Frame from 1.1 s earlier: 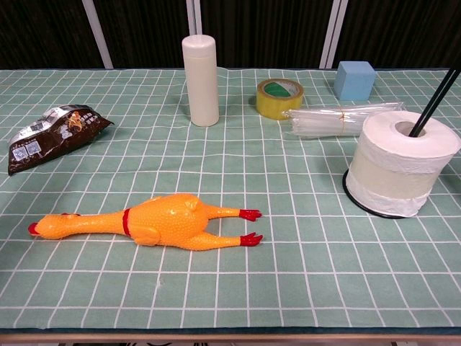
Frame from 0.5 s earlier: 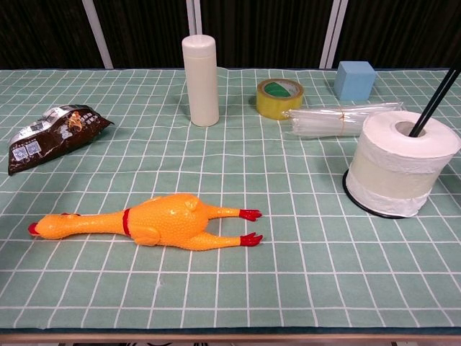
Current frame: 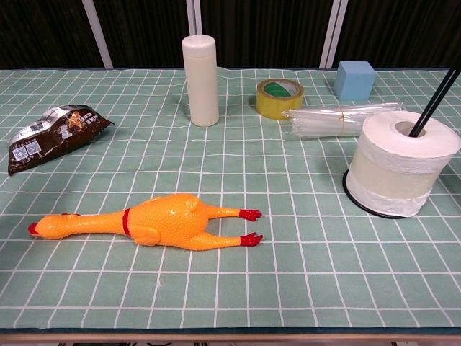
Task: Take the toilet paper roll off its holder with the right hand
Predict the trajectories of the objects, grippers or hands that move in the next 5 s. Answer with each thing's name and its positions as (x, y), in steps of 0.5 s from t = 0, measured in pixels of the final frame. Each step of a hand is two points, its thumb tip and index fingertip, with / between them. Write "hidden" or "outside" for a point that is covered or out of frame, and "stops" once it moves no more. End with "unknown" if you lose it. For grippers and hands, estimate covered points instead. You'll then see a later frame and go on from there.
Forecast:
white toilet paper roll: (401, 163) (401, 163) (401, 163) (400, 163) (397, 162) (389, 159) (382, 156) (384, 151) (388, 134) (409, 67) (431, 0)
black wire roll holder: (407, 141) (407, 141) (407, 141) (407, 141) (405, 141) (398, 137) (391, 134) (388, 132) (386, 129) (383, 119) (383, 111)
right robot hand: outside outside (453, 180)/(454, 130) (420, 182)/(432, 130) (403, 183)/(417, 134) (385, 177)/(397, 131) (371, 171)/(382, 128) (375, 162)/(381, 123) (379, 143)/(384, 107) (394, 92)/(398, 63) outside

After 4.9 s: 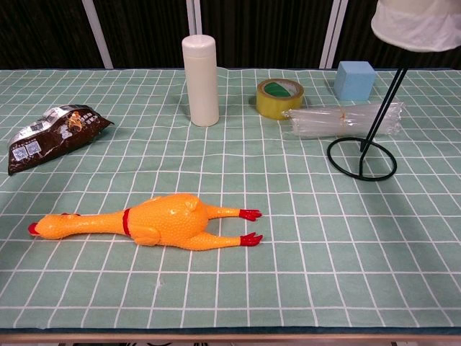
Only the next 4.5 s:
white toilet paper roll: (431, 0) hidden hidden hidden (460, 143) (460, 172) (460, 175) stops

